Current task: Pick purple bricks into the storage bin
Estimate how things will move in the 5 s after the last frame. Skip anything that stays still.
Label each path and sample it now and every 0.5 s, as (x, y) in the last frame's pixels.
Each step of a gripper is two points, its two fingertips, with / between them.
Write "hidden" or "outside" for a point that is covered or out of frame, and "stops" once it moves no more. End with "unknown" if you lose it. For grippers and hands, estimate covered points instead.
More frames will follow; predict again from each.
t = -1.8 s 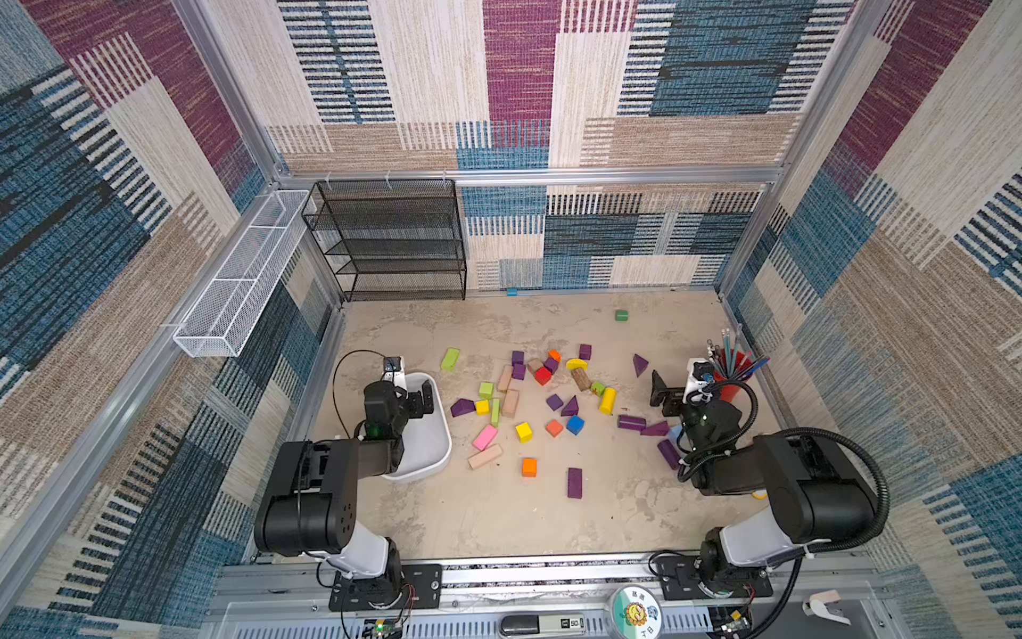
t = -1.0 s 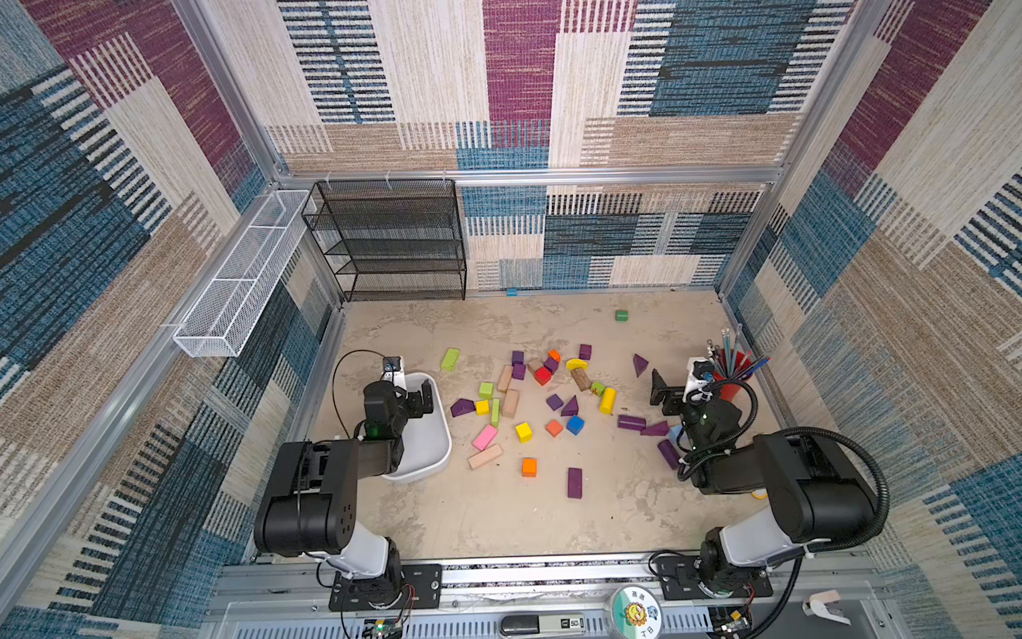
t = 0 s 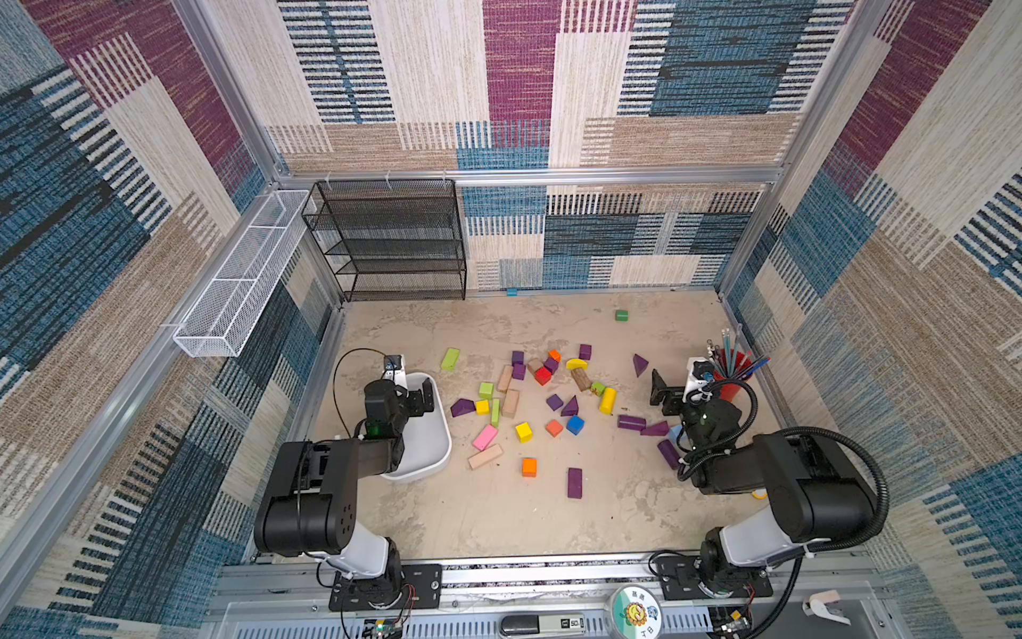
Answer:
robot's left gripper: (389, 382)/(428, 381) (389, 382)/(427, 381) (386, 387)/(425, 385) (379, 382)/(420, 378) (366, 369)/(412, 361) (386, 361)/(430, 357) (403, 389)/(448, 387) (427, 405)/(465, 405) (438, 410)/(475, 412) stops
robot's right gripper: (655, 371)/(695, 370) (655, 371)/(695, 370) (657, 374)/(697, 373) (662, 373)/(704, 373) (668, 369)/(711, 372) (658, 365)/(701, 366) (649, 358)/(692, 356) (640, 347)/(680, 346) (613, 356)/(651, 355) (570, 365)/(606, 356) (545, 374)/(575, 357)

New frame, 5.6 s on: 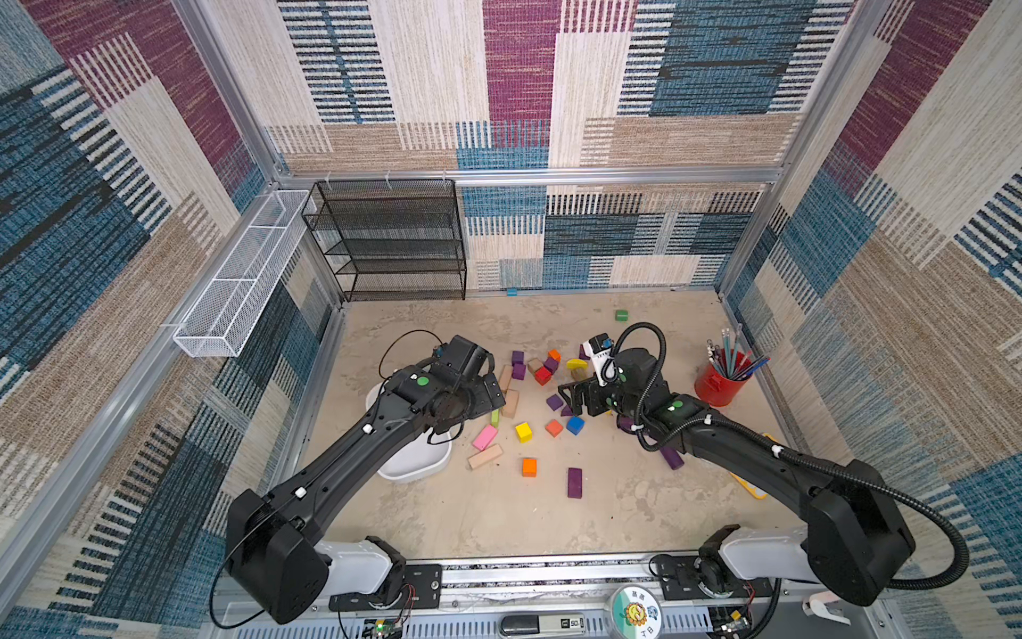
robot's left gripper: (454, 414)/(496, 395) (412, 416)/(457, 405) (402, 441)/(444, 423) (395, 454)/(436, 431) (389, 460)/(431, 437) (389, 458)/(429, 439) (390, 460)/(430, 442) (392, 459)/(431, 441) (391, 456)/(430, 438) (390, 455)/(429, 437) (379, 455)/(420, 435)
robot's right gripper: (558, 390)/(592, 377) (521, 403)/(544, 374) (488, 412)/(495, 372) (470, 406)/(472, 372) (460, 414)/(460, 384) (459, 416)/(459, 390) (457, 415)/(457, 400) (459, 413)/(460, 402) (460, 402)/(462, 390) (472, 396)/(475, 385) (459, 404)/(463, 392)

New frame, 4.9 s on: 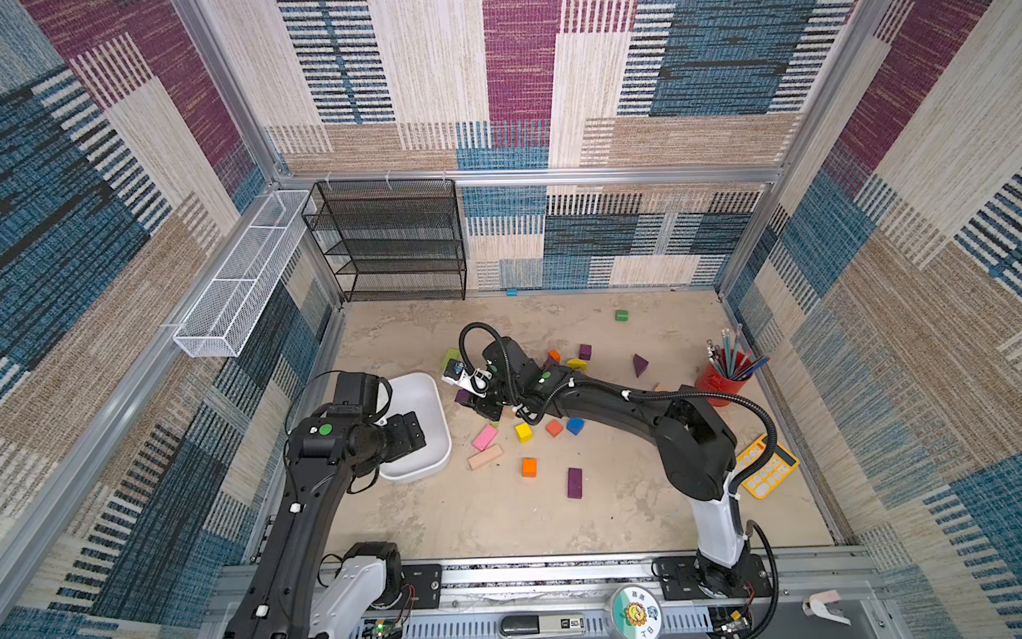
purple triangular brick: (465, 396) hidden hidden hidden hidden hidden hidden (434, 377) (435, 378) (437, 380) hidden
white storage bin: (412, 427) (411, 427) (410, 427) (409, 427) (415, 413) (420, 402) (423, 402) stops
robot's left gripper: (383, 455)/(422, 436) (361, 457)/(404, 433) (341, 460)/(385, 433) (322, 467)/(365, 436) (322, 468)/(365, 437) (325, 467)/(368, 437) stops
robot's right gripper: (462, 403)/(466, 391) (442, 401)/(450, 391) (410, 399)/(421, 392) (404, 404)/(416, 399) (409, 405)/(424, 400) (394, 397)/(415, 390) (387, 394)/(410, 386) (385, 403)/(411, 393) (379, 411)/(413, 400) (378, 416)/(416, 407) (369, 402)/(408, 392)

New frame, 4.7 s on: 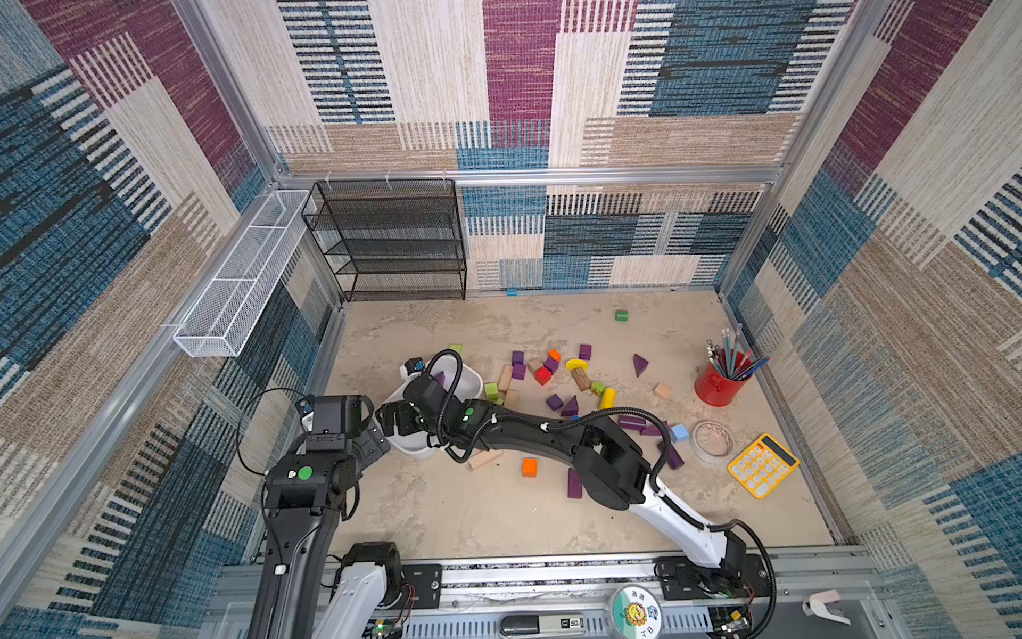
robot's left gripper: (329, 465)/(370, 437) (329, 465)/(370, 437) (334, 463)/(374, 436) (358, 454)/(393, 434) (408, 442)/(440, 432) (473, 448)/(506, 451) (532, 468)/(563, 477) (568, 488)/(596, 497) (564, 490)/(592, 498) (562, 482)/(589, 488) (567, 481)/(587, 485)
robot's right gripper: (376, 413)/(414, 404) (376, 392)/(414, 382) (416, 368)/(455, 357) (484, 386)/(523, 375) (545, 384)/(585, 383) (590, 360)/(629, 366) (600, 329)/(636, 335) (589, 331)/(624, 331) (589, 342)/(623, 339) stops

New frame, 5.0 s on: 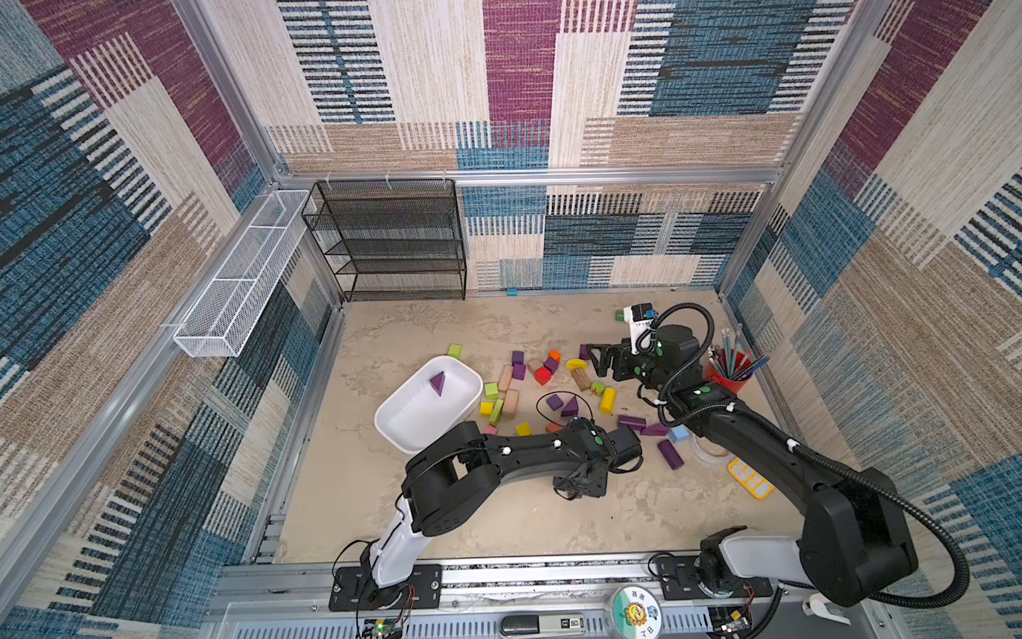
purple rectangular brick: (575, 482) (575, 482) (573, 476) (560, 452) hidden hidden (453, 387) stops
robot's left gripper: (567, 481)/(587, 485) (570, 481)/(584, 484) (570, 473)/(584, 477) (555, 447)/(569, 450) (525, 418)/(539, 419) (479, 393)/(493, 391) (447, 386)/(459, 382) (447, 386)/(459, 382) (449, 391)/(461, 387) (447, 388)/(458, 384) (442, 386)/(460, 380)
robot's right gripper: (587, 347)/(621, 342) (589, 348)/(623, 342) (590, 347)/(625, 341) (589, 348)/(624, 342) (589, 349)/(623, 344) (586, 351)/(619, 344) (580, 354)/(612, 347) (559, 362)/(588, 350) stops

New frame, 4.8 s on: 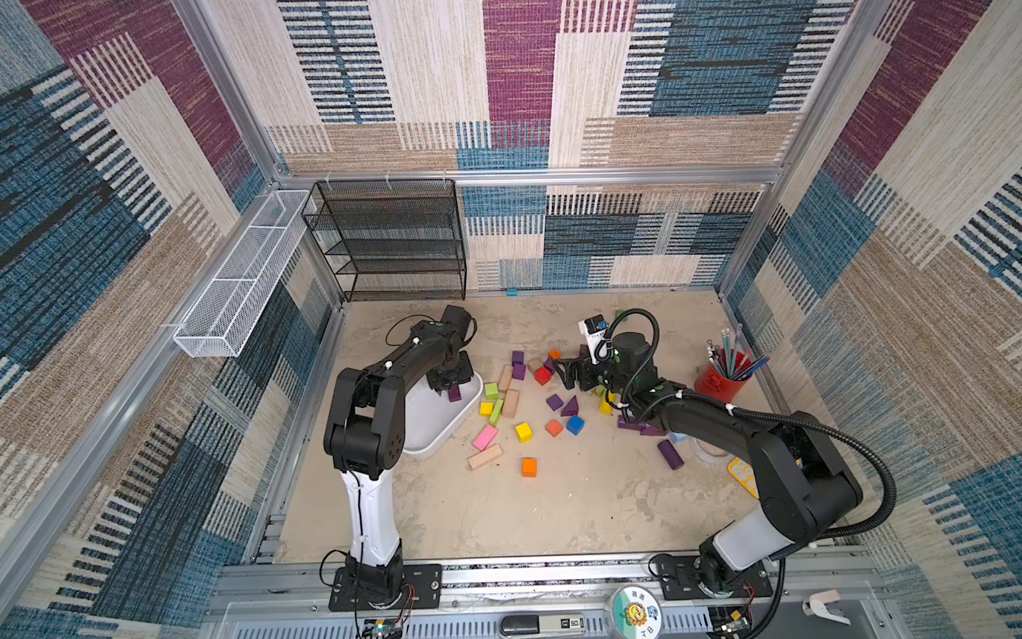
robot's left gripper: (445, 386)/(460, 382) (441, 379)/(461, 373) (450, 362)/(482, 359) (468, 348)/(506, 352) (487, 340)/(522, 349) (503, 344)/(533, 354) (507, 349)/(534, 357) (500, 356)/(522, 361) (503, 351)/(525, 355) stops

